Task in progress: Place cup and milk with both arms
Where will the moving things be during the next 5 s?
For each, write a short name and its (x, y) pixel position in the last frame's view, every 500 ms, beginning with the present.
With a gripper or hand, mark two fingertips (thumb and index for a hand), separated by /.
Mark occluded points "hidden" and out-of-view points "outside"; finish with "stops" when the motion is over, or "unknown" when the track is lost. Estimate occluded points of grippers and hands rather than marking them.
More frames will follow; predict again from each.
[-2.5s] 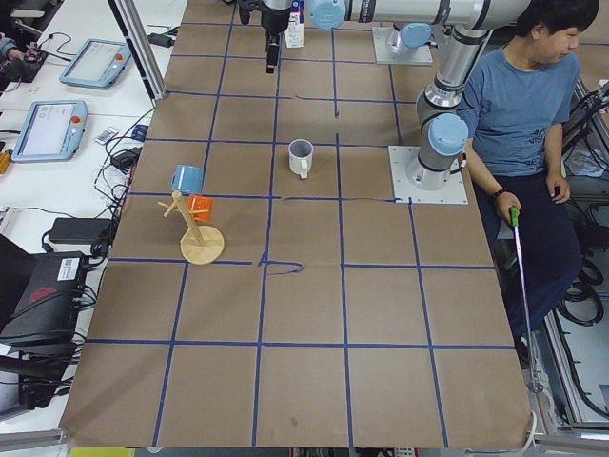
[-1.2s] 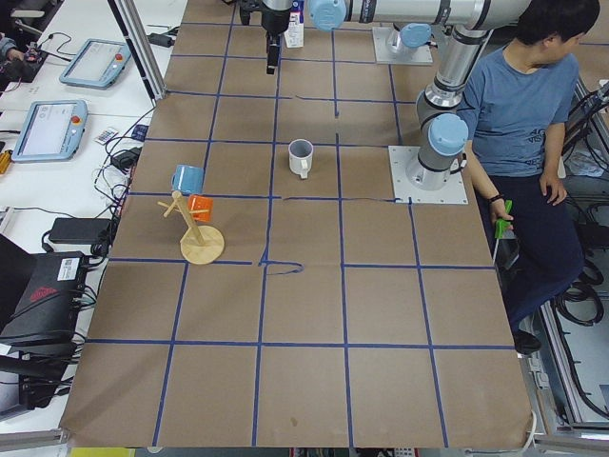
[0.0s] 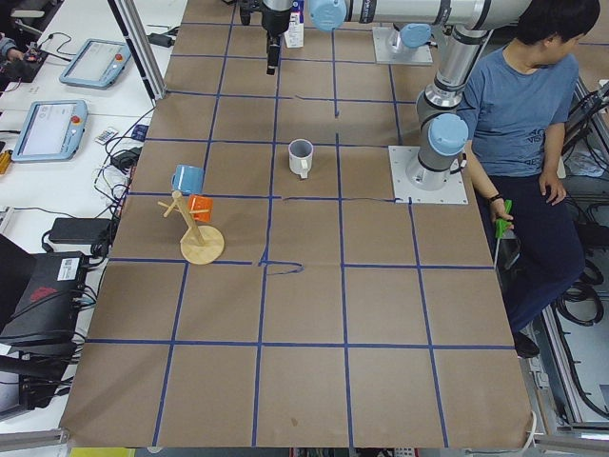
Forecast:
white mug: (301, 158) (301, 158) (301, 158) (301, 158) (301, 158) (300, 158) (298, 157) (296, 157) (292, 141) (288, 121) (291, 106)
left gripper: (270, 74)/(271, 68) (273, 77)/(274, 69) (275, 79)/(276, 71) (279, 99)/(280, 92) (284, 120)/(285, 112) (288, 132)/(288, 125) (291, 141)/(291, 134) (294, 148)/(294, 142) (291, 131)/(291, 126) (287, 111)/(287, 107) (290, 96)/(290, 91)

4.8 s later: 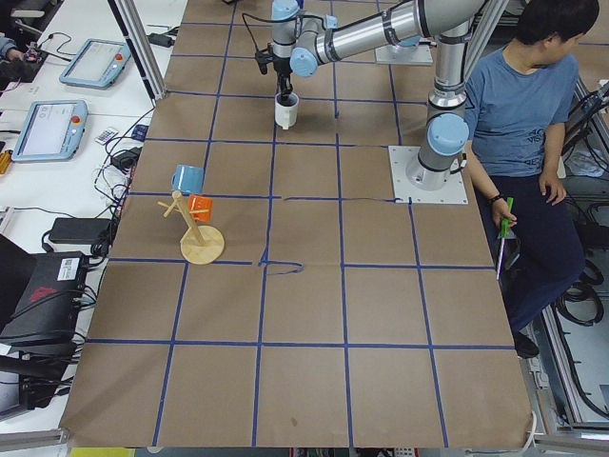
white mug: (286, 110) (295, 101) (304, 91) stops
blue and white milk carton: (293, 23) (289, 19) (285, 15) (284, 15) (284, 17) (288, 26) (293, 40) (298, 53) (299, 58) stops
reacher stick with green handle: (502, 242) (504, 244) (506, 247) (528, 250) (560, 252) (574, 256) (579, 259) (583, 263) (578, 249) (571, 230) (569, 197)
left gripper: (285, 101)/(285, 96) (294, 91)/(294, 86) (303, 81)/(303, 76) (297, 76)/(297, 70) (285, 73)/(286, 67) (280, 75)/(280, 68) (278, 78)/(278, 71) stops
hand on the left: (516, 219)/(509, 228) (516, 218)/(507, 228) (516, 217)/(506, 228) (524, 215)/(516, 227) (536, 211)/(532, 224) (545, 214)/(543, 227) (554, 220)/(552, 233) (563, 225)/(560, 240) (555, 218)/(551, 232) (542, 207)/(536, 221) (540, 187)/(533, 200)

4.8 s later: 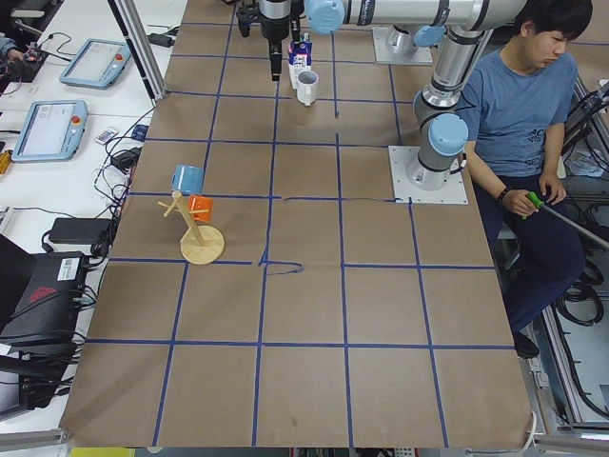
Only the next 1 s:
reacher stick with green handle: (567, 220) (570, 171) (573, 122)
hand on the left: (536, 202)/(528, 215) (545, 171)/(539, 184) (554, 141)/(550, 153)

